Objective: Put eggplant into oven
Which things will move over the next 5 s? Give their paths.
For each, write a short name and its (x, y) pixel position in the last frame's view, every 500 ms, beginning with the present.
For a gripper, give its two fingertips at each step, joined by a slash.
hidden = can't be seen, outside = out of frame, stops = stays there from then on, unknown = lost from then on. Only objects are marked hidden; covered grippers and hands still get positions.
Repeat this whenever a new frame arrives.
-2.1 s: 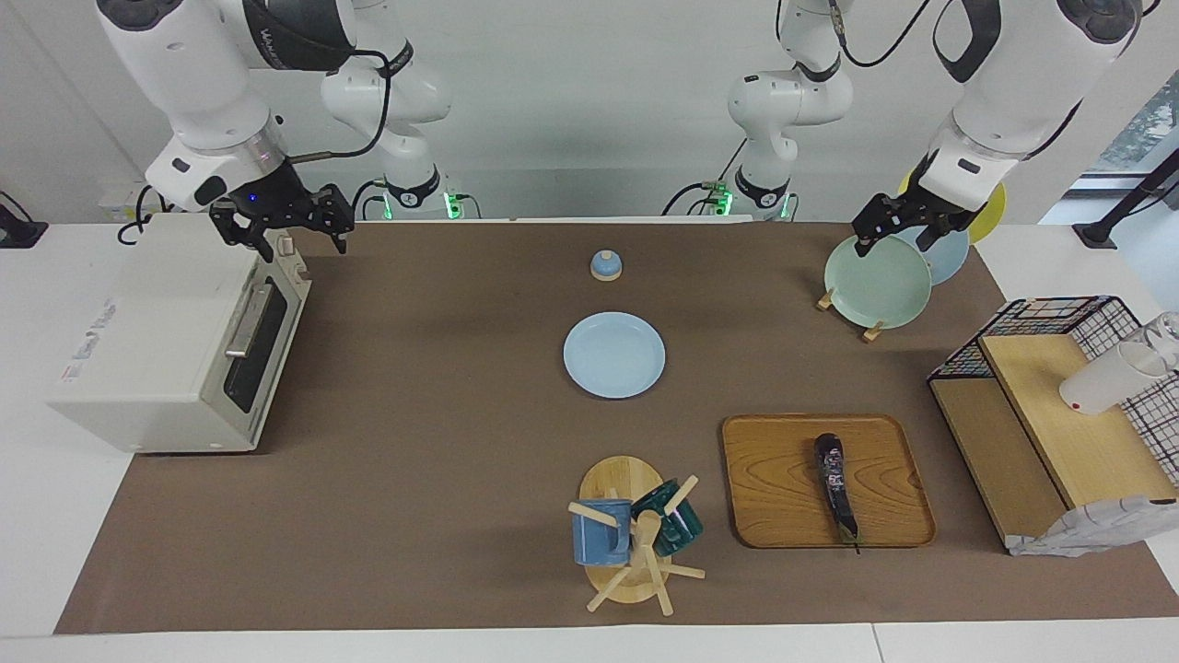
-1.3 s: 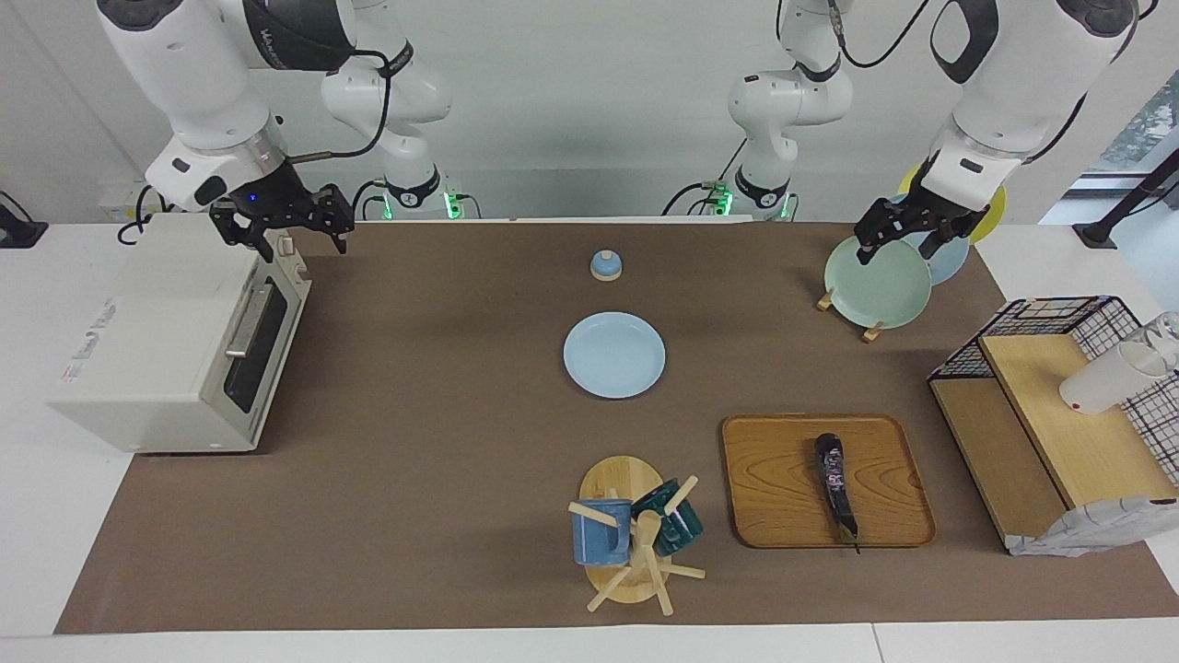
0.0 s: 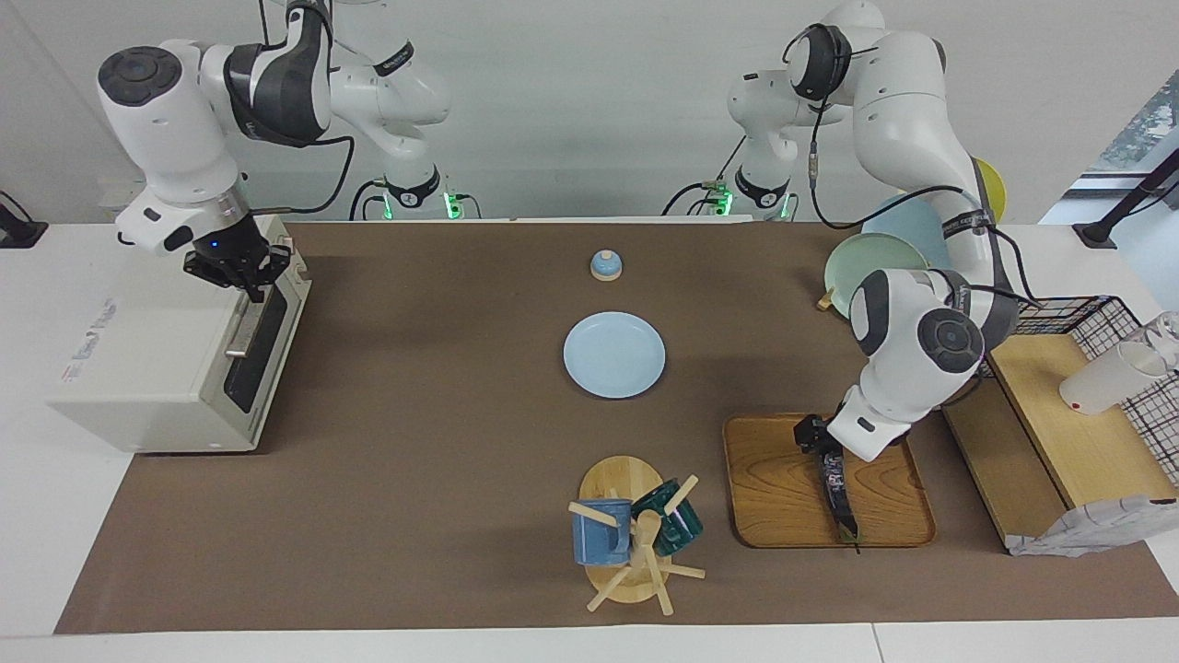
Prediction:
dark purple eggplant: (836, 486) (836, 486) (836, 486) (841, 478) (845, 446) (751, 381) (662, 325) (625, 349) (613, 353) stops
oven door with glass window: (262, 346) (262, 346) (262, 346) (266, 347) (280, 351) (298, 360) (315, 369) stops
robot's left gripper: (811, 447)/(865, 446) (806, 454)/(858, 455) (805, 455)/(857, 456) (816, 458)/(840, 458) (825, 405)/(850, 403) (733, 306)/(757, 305) (636, 305)/(659, 306) (607, 331)/(628, 333) (601, 332)/(622, 334) (595, 330)/(635, 333) (665, 329)/(716, 332)
robot's right gripper: (262, 299)/(262, 299) (250, 308)/(251, 308) (252, 310)/(253, 310) (254, 312)/(255, 311) (312, 326)/(313, 326) (358, 353)/(359, 353) (376, 371)/(376, 370) (382, 373)/(382, 373) (395, 365)/(396, 365) (416, 355)/(436, 353) (504, 331)/(523, 329)

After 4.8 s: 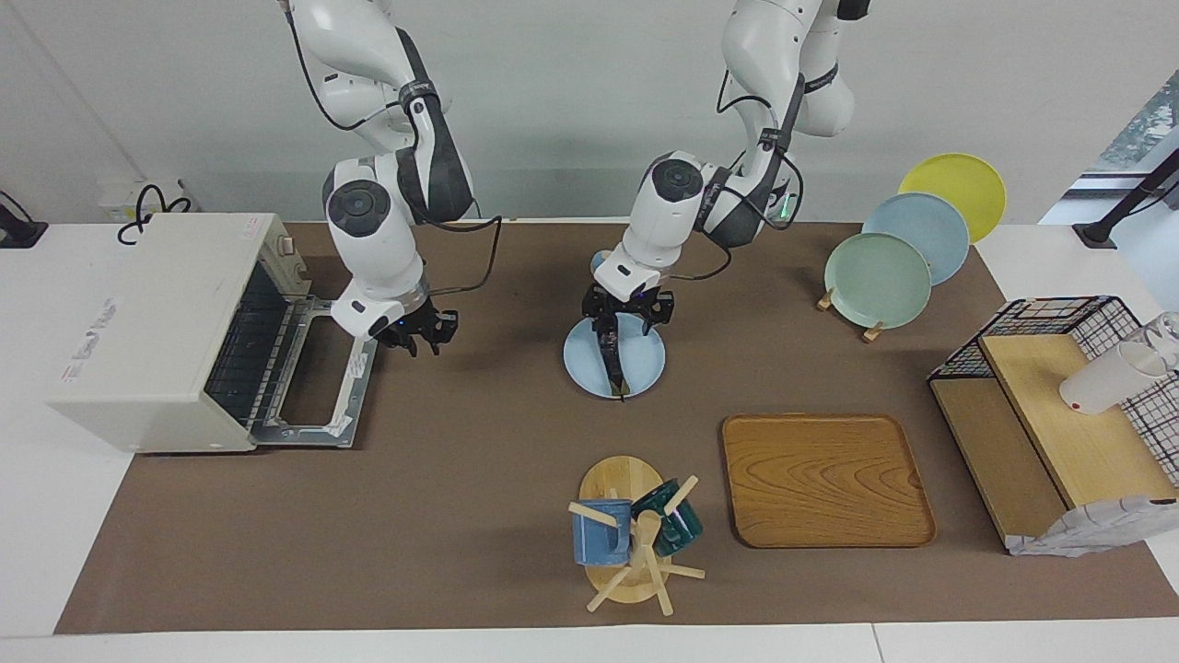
dark purple eggplant: (612, 354) (612, 354) (612, 354) (612, 354) (611, 352) (570, 342) (435, 347) (346, 354) (263, 355) (241, 354) (246, 355)
light blue plate: (613, 354) (613, 354) (613, 354) (613, 354) (613, 353) (573, 348) (443, 353) (358, 358) (278, 356) (254, 355) (259, 357)
robot's left gripper: (616, 332)/(664, 334) (736, 329)/(789, 332) (840, 306)/(896, 308) (870, 262)/(932, 261) (862, 262)/(924, 262) (870, 253)/(933, 251) stops
robot's right gripper: (439, 346)/(460, 344) (584, 315)/(601, 313) (655, 326)/(670, 323) (655, 336)/(670, 333) (656, 340)/(663, 338) (628, 347)/(629, 347) (509, 348)/(511, 348) (376, 350)/(378, 350) (318, 340)/(320, 340) stops

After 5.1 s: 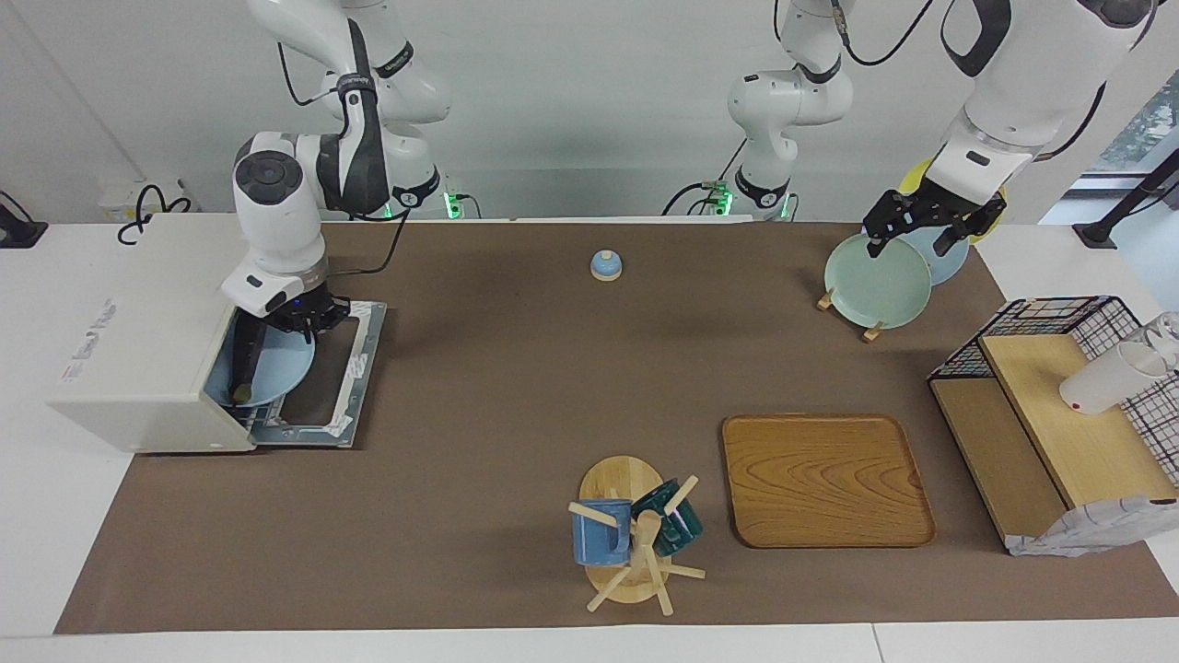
light blue plate: (260, 357) (260, 357) (260, 357) (260, 357) (260, 357) (259, 357) (242, 354) (215, 354) stops
oven door with glass window: (321, 372) (321, 372) (321, 372) (321, 372) (321, 372) (320, 372) (306, 363) (268, 348) stops
robot's right gripper: (313, 341)/(320, 340) (366, 349)/(367, 349) (391, 370)/(392, 370) (394, 377)/(395, 377) (383, 378)/(384, 378) (378, 378)/(379, 378) (352, 364)/(352, 363) (268, 335)/(268, 335) (263, 304)/(263, 304) (300, 285)/(321, 281) (289, 265)/(357, 255)

